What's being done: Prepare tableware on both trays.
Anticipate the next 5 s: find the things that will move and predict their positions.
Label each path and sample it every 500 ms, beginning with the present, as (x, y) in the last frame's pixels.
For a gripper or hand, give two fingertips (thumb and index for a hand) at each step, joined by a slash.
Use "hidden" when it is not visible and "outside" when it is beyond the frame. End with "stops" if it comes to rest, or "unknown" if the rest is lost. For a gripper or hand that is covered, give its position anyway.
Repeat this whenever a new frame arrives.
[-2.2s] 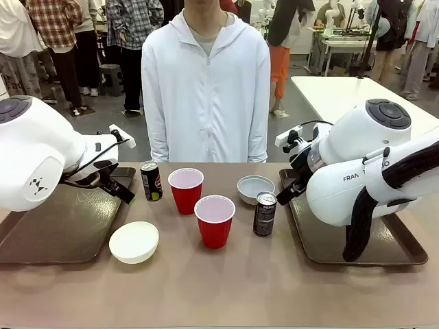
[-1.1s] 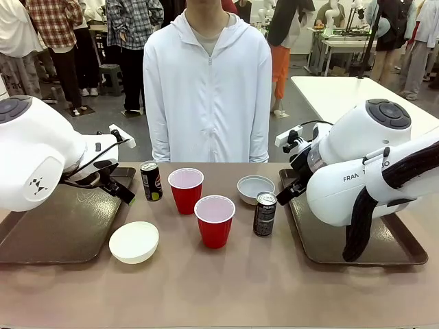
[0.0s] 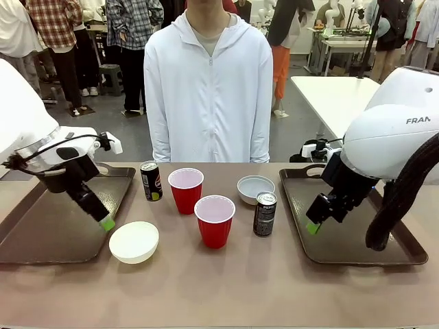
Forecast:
red plastic cup: (186, 191) (186, 191) (186, 191) (186, 191) (186, 191) (186, 191) (186, 191) (188, 180) (192, 153) (155, 149) (107, 151)
hand on the left: outside outside outside outside outside outside outside (203, 165)/(168, 173) (204, 145)/(182, 164) (168, 143)/(145, 161) (123, 147)/(95, 160)
robot's left gripper: (111, 227)/(96, 212) (116, 207)/(103, 201) (58, 192)/(67, 201) (1, 202)/(11, 216) outside stops
robot's right gripper: (336, 220)/(310, 230) (328, 208)/(306, 214) (365, 199)/(364, 190) outside outside outside outside outside outside (369, 169)/(336, 159) (328, 176)/(295, 174)

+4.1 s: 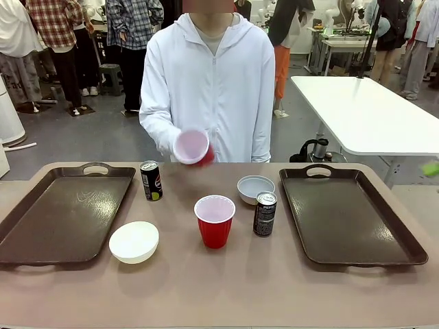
red plastic cup: (193, 147) (146, 150) (98, 152) (58, 156) (51, 169) (47, 176) stops
grey-blue bowl: (256, 190) (256, 190) (256, 190) (256, 190) (256, 190) (256, 190) (256, 190) (256, 190) (256, 189) (256, 184) (276, 179)
hand on the left: (204, 141)/(185, 162) (159, 144)/(135, 161) (114, 148)/(85, 160) (79, 151)/(50, 158) (86, 154)/(71, 151) outside outside outside outside outside outside
robot's right gripper: outside/(429, 177) (352, 170)/(317, 163) (328, 174)/(295, 172) (324, 177)/(291, 175) (298, 175)/(268, 174) (285, 174)/(257, 175) (289, 180)/(261, 180) (275, 189)/(268, 189) (273, 188)/(269, 188) (272, 185)/(271, 185) (284, 161)/(283, 162)

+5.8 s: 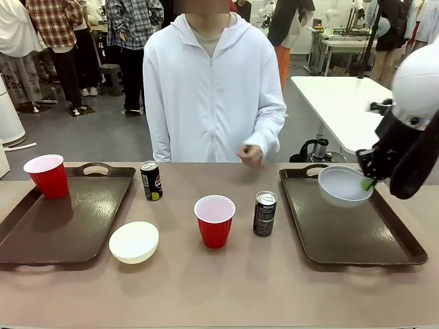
black Pepsi can: (265, 214) (265, 214) (266, 204) (289, 197) (311, 191) (329, 186) stops
grey-blue bowl: (346, 186) (354, 181) (339, 187) (351, 208) (364, 230) (371, 242) (356, 220) (343, 216) stops
hand on the right: (239, 152)/(242, 157) (249, 204)/(282, 208) (252, 197)/(276, 205) (275, 192)/(300, 198) (298, 187)/(325, 191) (316, 184)/(345, 185) outside outside outside outside outside
robot's right gripper: (366, 188)/(365, 188) (375, 185)/(374, 185) (358, 191)/(357, 190) (359, 198)/(358, 198) (403, 251)/(401, 251) (397, 243)/(395, 243) (379, 219)/(377, 219) (362, 215)/(360, 215) (373, 216)/(347, 214) (376, 213)/(343, 211) (384, 194)/(347, 192)

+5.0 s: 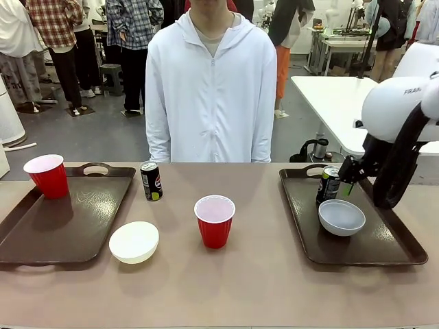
black Pepsi can: (151, 181) (151, 181) (151, 181) (164, 157) (171, 134) (154, 135) (138, 137) (114, 157) (91, 178) stops
hand on the left: outside (158, 152)/(148, 158) (159, 166)/(143, 172) (176, 153)/(164, 163) (181, 126)/(174, 141) (166, 127)/(155, 139) (152, 129)/(137, 138) (129, 154)/(106, 159) (107, 180)/(75, 180) outside outside
robot's left gripper: outside outside outside outside outside outside (31, 148)/(7, 146) (40, 157)/(9, 152) outside outside (65, 174)/(40, 165)
robot's right gripper: (384, 194)/(347, 192) (387, 193)/(350, 191) (387, 194)/(349, 191) (390, 196)/(355, 190) outside outside outside stops

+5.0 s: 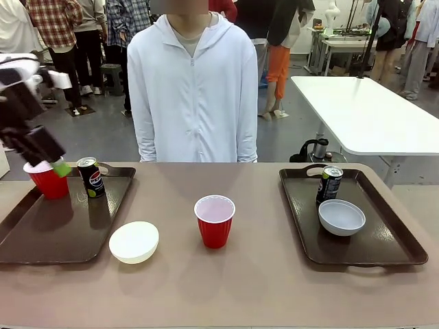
red plastic cup: (215, 221) (215, 221) (215, 221) (214, 221) (213, 221) (209, 207) (204, 156) (214, 75) (245, 111) (296, 163) (303, 175)
white bowl: (134, 242) (134, 242) (134, 242) (134, 242) (134, 242) (134, 242) (137, 243) (144, 235) (122, 215) (88, 216) (71, 225)
hand on the right: outside outside outside outside outside (197, 200)/(225, 215) (192, 153)/(209, 175) (203, 76)/(207, 92) (232, 107)/(252, 117) (280, 157)/(312, 165) (295, 160)/(318, 165)
robot's left gripper: (65, 174)/(40, 165) (123, 183)/(93, 175) (126, 187)/(95, 178) (133, 204)/(104, 194) (143, 221)/(117, 210) (137, 232)/(128, 228) (134, 232)/(131, 231) (134, 230)/(133, 229) (109, 202)/(108, 202) (68, 214)/(67, 214) (49, 221)/(48, 221)

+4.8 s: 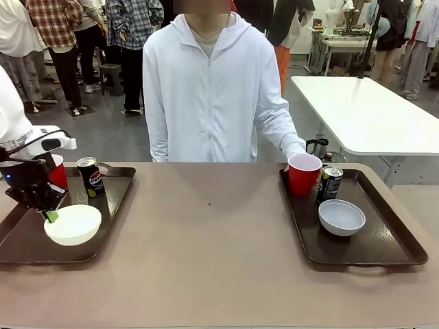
hand on the right: (285, 171)/(320, 178) (311, 143)/(315, 146) outside outside outside outside outside outside outside outside outside
robot's left gripper: (55, 220)/(53, 220) (50, 221)/(48, 221) (68, 221)/(51, 222) (69, 218)/(47, 219) (63, 207)/(24, 207) (60, 206)/(20, 205) (60, 207)/(21, 206) (62, 201)/(25, 202) (42, 185)/(22, 197) outside outside

